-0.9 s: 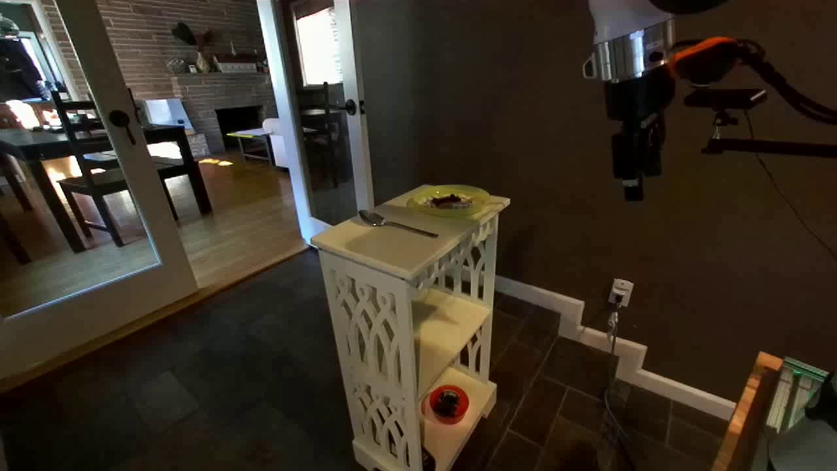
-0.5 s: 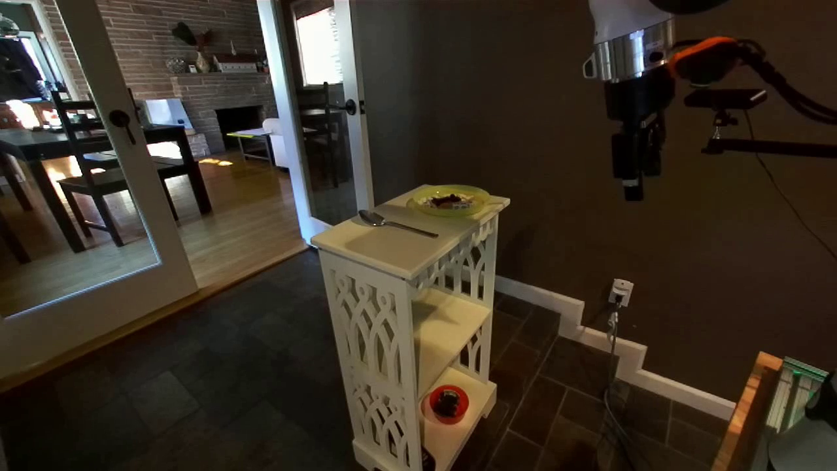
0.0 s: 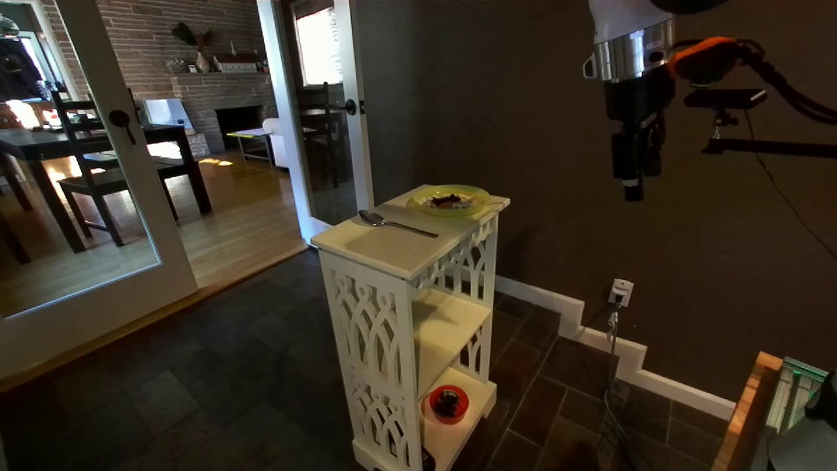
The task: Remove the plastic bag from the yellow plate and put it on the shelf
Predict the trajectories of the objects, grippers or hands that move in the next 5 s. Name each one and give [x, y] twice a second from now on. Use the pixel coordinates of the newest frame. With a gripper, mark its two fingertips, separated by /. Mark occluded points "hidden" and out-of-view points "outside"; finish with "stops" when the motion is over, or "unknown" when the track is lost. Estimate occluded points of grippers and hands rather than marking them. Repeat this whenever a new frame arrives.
gripper: [651, 173]/[633, 196] [587, 177]/[563, 192] [516, 177]/[484, 185] [489, 183]/[456, 190] [491, 191]/[462, 199] [486, 194]/[463, 199] [479, 197]/[462, 201] [469, 202]/[468, 202] [466, 199]/[466, 199] [465, 184]/[465, 184] [466, 176]/[466, 176]

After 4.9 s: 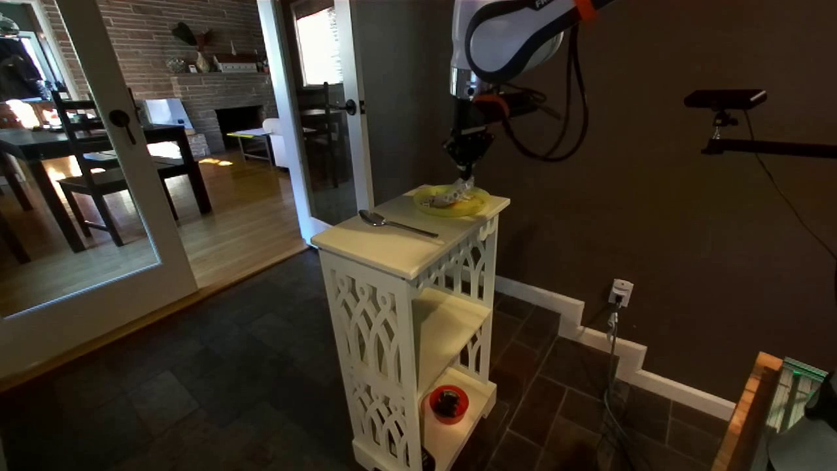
clear plastic bag: [454, 191] [455, 183] [451, 182] [438, 186] [422, 199] [414, 216] [403, 229] [398, 233] stops
gripper: [466, 177]/[465, 177] [465, 170]/[465, 170] [458, 166]/[458, 166] [448, 176]/[448, 176] [429, 181]/[428, 181] [426, 209]/[425, 209] [411, 218]/[411, 218] [410, 222]/[401, 221] [413, 227]/[381, 221] [424, 167]/[378, 163] [489, 73]/[456, 81]

